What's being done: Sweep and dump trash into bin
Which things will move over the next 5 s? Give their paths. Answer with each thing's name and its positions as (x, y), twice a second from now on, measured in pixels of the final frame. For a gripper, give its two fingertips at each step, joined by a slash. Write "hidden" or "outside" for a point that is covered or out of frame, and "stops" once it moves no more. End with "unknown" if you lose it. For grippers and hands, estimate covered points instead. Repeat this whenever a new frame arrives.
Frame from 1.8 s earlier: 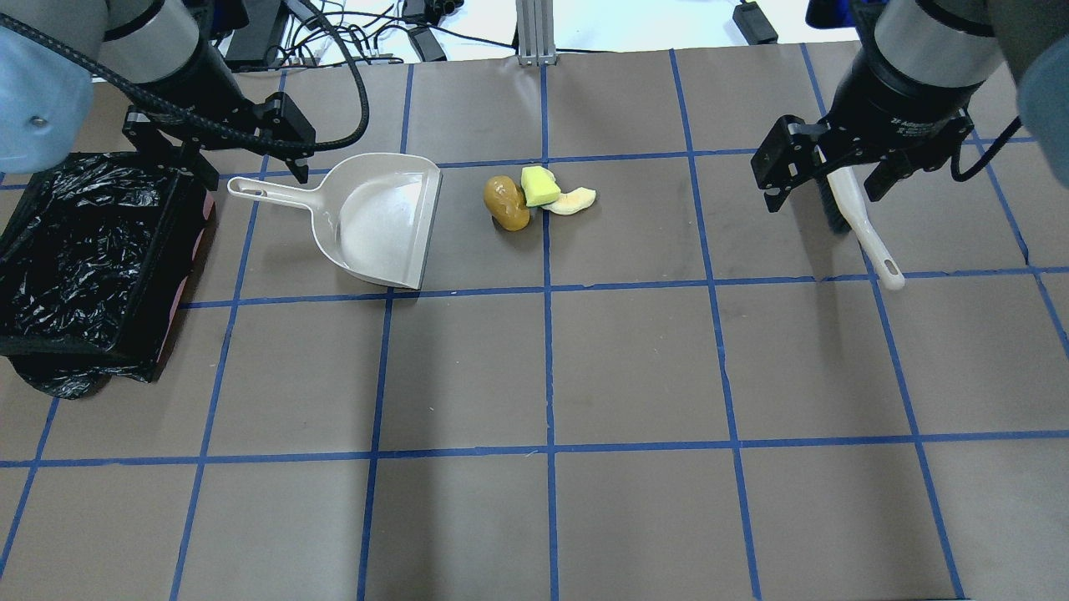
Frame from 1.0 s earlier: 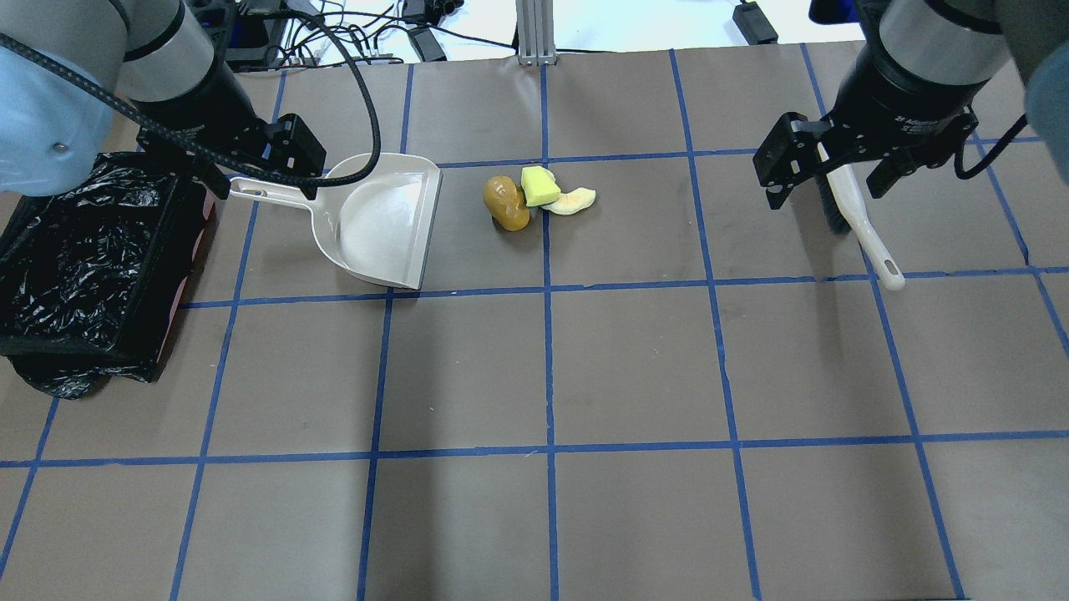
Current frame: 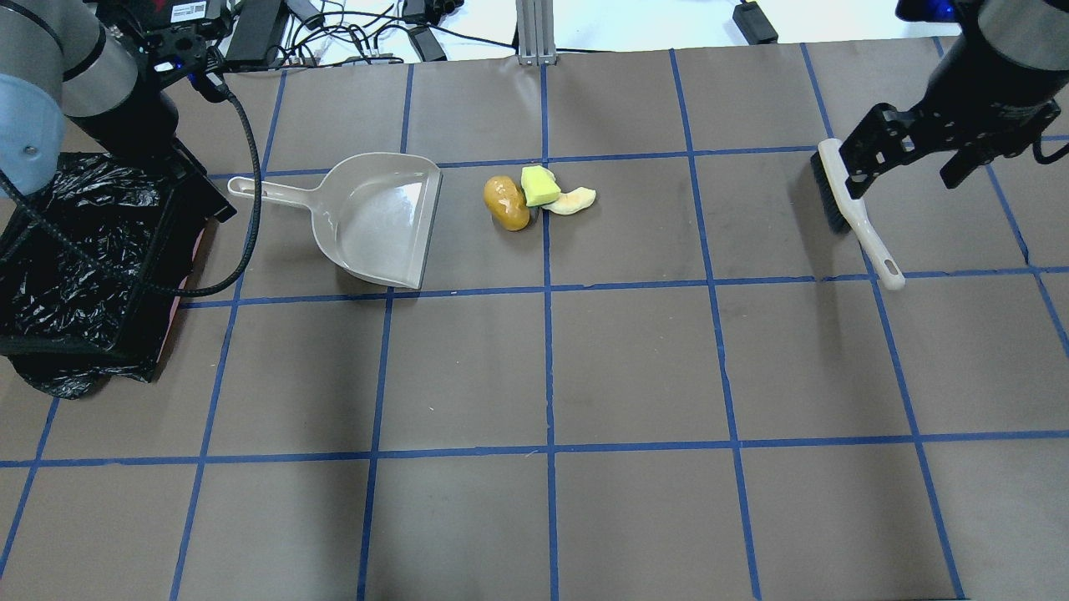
white hand brush with black bristles: (852, 209) (852, 209) (852, 209) (852, 209) (852, 209) (852, 209) (852, 209) (852, 209) (853, 209) (851, 203) (801, 187)
robot's left gripper: (195, 170)/(231, 216) (224, 152)/(231, 207) (244, 151)/(242, 202) (262, 156)/(258, 204) (276, 160)/(265, 208) (278, 162)/(265, 209) (278, 173)/(263, 220) (278, 185)/(267, 219) stops
robot's right gripper: (855, 191)/(943, 182) (903, 194)/(981, 187) (893, 207)/(964, 202) (885, 222)/(952, 216) (872, 231)/(937, 228) (861, 250)/(923, 248) (854, 264)/(911, 263) (861, 268)/(899, 268) (868, 268)/(888, 268) (870, 264)/(887, 263) (820, 245)/(837, 244)

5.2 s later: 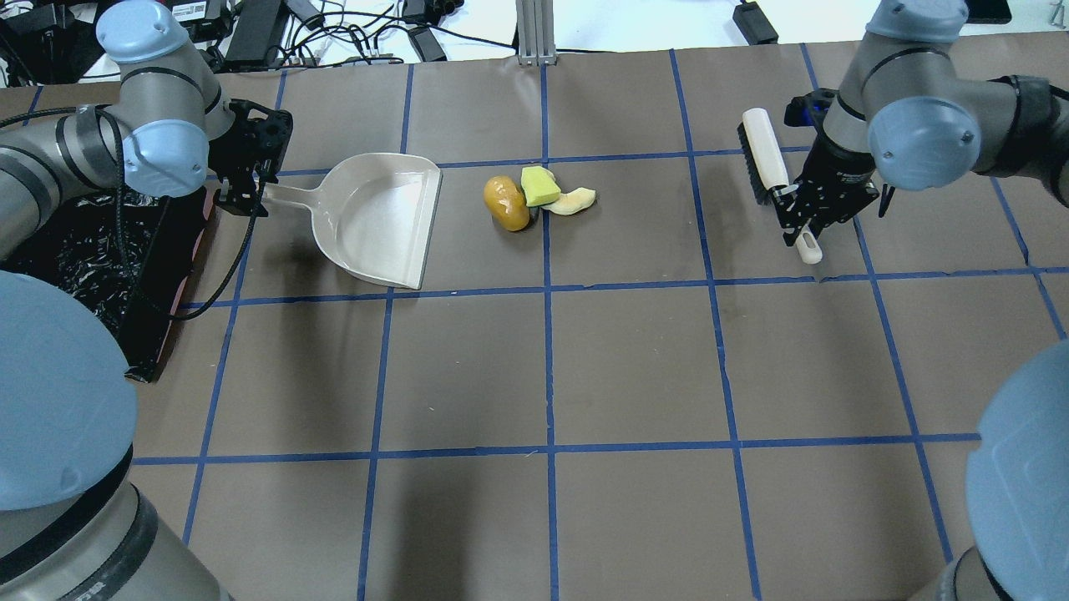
white hand brush with black bristles: (777, 180) (715, 190) (664, 200) (634, 210) (601, 213) (573, 220) (538, 227) (499, 233) (465, 238) (427, 239) (388, 239)
orange-brown toy potato: (506, 202) (506, 202) (506, 202) (506, 202) (506, 202) (500, 206) (483, 222) (462, 245) (449, 256) (432, 259) (413, 257)
pale yellow curved peel: (570, 202) (570, 202) (570, 202) (570, 202) (561, 202) (545, 203) hidden hidden hidden hidden hidden
robot's right gripper: (788, 242)/(805, 240) (714, 246)/(731, 246) (663, 263)/(680, 264) (632, 270)/(649, 271) (596, 271)/(612, 272) (570, 281)/(587, 282) (528, 287)/(545, 289) (491, 297)/(508, 299) (458, 303)/(475, 306) (416, 301)/(433, 305) (373, 299)/(390, 304)

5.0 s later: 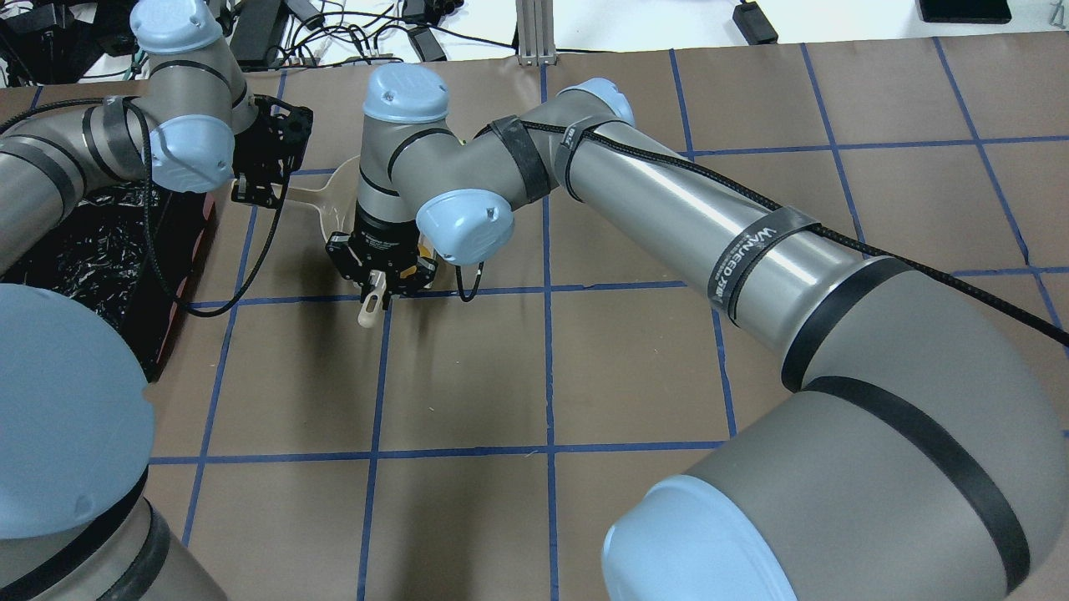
white hand brush with black bristles: (384, 239) (369, 219) (433, 195) (500, 177) (535, 187) (541, 193) (535, 200) (514, 211) (479, 223) (445, 235) (420, 237)
orange-brown toy potato: (411, 257) (405, 259) (403, 258) (403, 257) (403, 257) (403, 257) (403, 257) (403, 257) (403, 257) (402, 257) (387, 252)
pale yellow curved peel: hidden hidden hidden (468, 190) (468, 190) (468, 190) (468, 190) (455, 190) (432, 190) (409, 190) (394, 196)
robot's right gripper: (368, 299)/(385, 304) (341, 279)/(359, 286) (412, 246)/(430, 253) (504, 239)/(523, 242) (540, 250)/(557, 249) (538, 253)/(555, 252) (532, 262)/(548, 261) (519, 272)/(535, 271) (481, 290)/(498, 289) (443, 302)/(460, 302) (403, 314)/(421, 315)

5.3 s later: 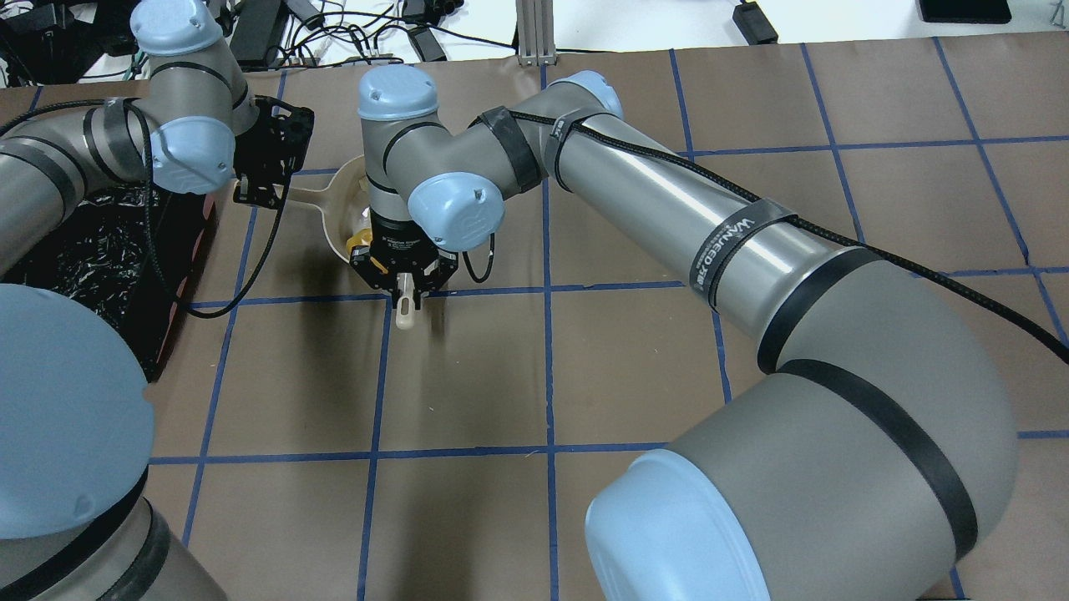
beige dustpan: (364, 214) (364, 214) (355, 209) (339, 201) (323, 193) (277, 180) (200, 164) (98, 182) (26, 222) (4, 246) (0, 260)
white hand brush with black bristles: (403, 239) (437, 220) (522, 201) (641, 184) (760, 166) (829, 166) (848, 183) (848, 189) (853, 200) stops
orange-brown toy potato: (377, 249) (379, 250) (370, 246) (355, 239) (340, 232) (295, 218) (220, 201) (121, 215) (44, 248) (20, 269) (20, 273)
yellow and green sponge: hidden (389, 184) (378, 178) (360, 170) (341, 161) (292, 147) (211, 129) (100, 145) (15, 185) (1, 212) hidden
pale yellow curved peel: (384, 200) (390, 204) (383, 201) (367, 193) (352, 186) (307, 173) (232, 157) (128, 170) (42, 204) (16, 228) hidden
robot's left gripper: (284, 192)/(280, 209) (284, 192)/(280, 209) (285, 190)/(281, 207) (282, 186)/(279, 204) (256, 182)/(253, 200) (185, 174)/(182, 193) (91, 173)/(89, 192) outside outside outside outside
robot's right gripper: (399, 304)/(417, 305) (429, 283)/(447, 284) (509, 241)/(527, 243) (658, 207)/(677, 208) (779, 214)/(798, 214) (858, 229)/(876, 229) (865, 246)/(882, 245) (865, 250)/(883, 250) (869, 263)/(886, 262) (869, 265)/(886, 265) (864, 261)/(895, 261)

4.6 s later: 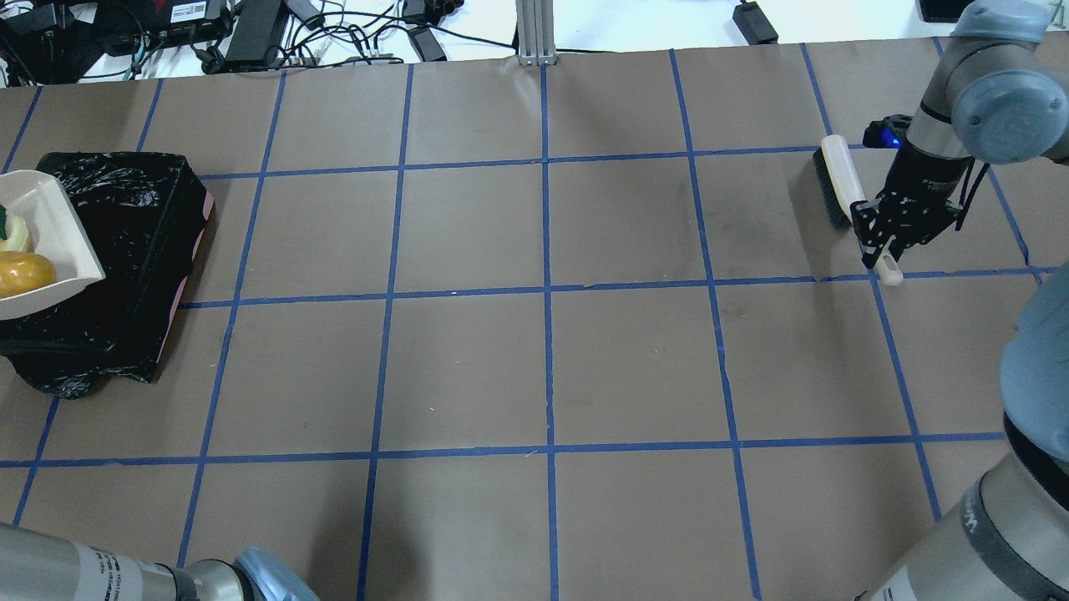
beige dustpan: (0, 252) (0, 263) (0, 275) (2, 286) (13, 297) (13, 310) stops
orange-brown toy potato: (17, 274) (21, 273) (25, 271) (48, 260) (142, 209) stops
yellow and green sponge: (0, 219) hidden hidden hidden hidden hidden hidden hidden hidden (0, 255) (2, 251)
pale yellow curved peel: (12, 234) hidden hidden hidden (0, 287) (0, 301) (0, 308) (1, 304) (3, 292) (10, 287) (13, 289)
robot's right gripper: (869, 265)/(886, 265) (861, 257)/(904, 256) (877, 211)/(947, 208) (826, 171)/(908, 164) (748, 178)/(831, 164) (756, 188)/(843, 172) (749, 188)/(837, 173) (761, 189)/(850, 172) (771, 189)/(863, 171) stops

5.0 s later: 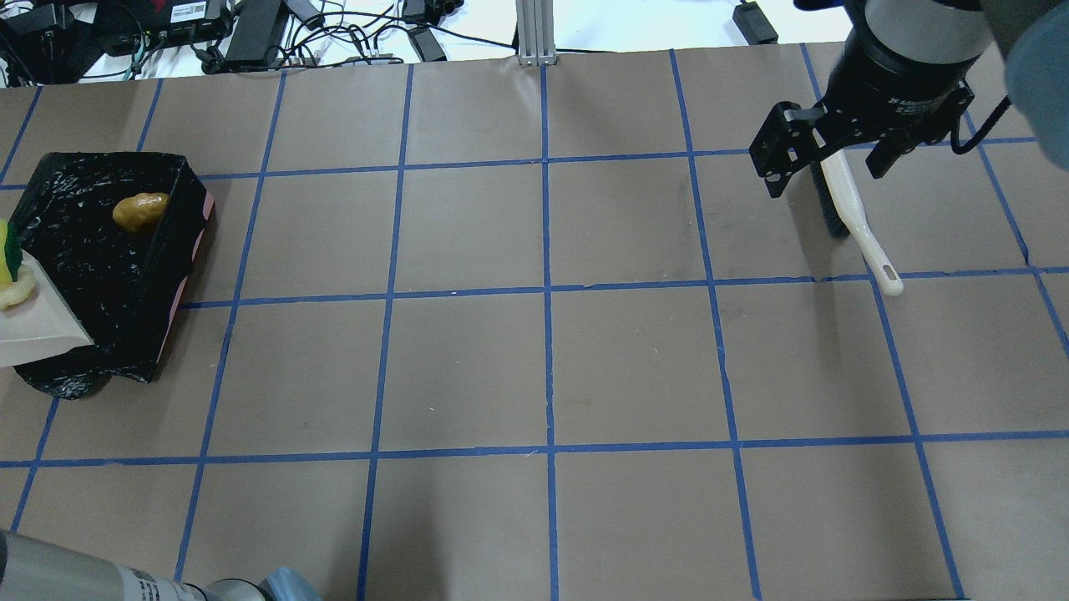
beige dustpan: (13, 311) (6, 306) (3, 300) (3, 296) (2, 293) (2, 284) (68, 246) (137, 207) (206, 167) (301, 171) (338, 180)
yellow and green sponge: (2, 250) (0, 244) (0, 235) (0, 226) (8, 227) (112, 275) stops
pale yellow curved peel: (13, 289) (4, 282) (0, 272) (0, 261) (6, 260) (83, 275) stops
robot's left gripper: outside outside outside outside outside outside outside outside (60, 135)/(52, 157) (214, 137)/(205, 156) (245, 149)/(237, 167)

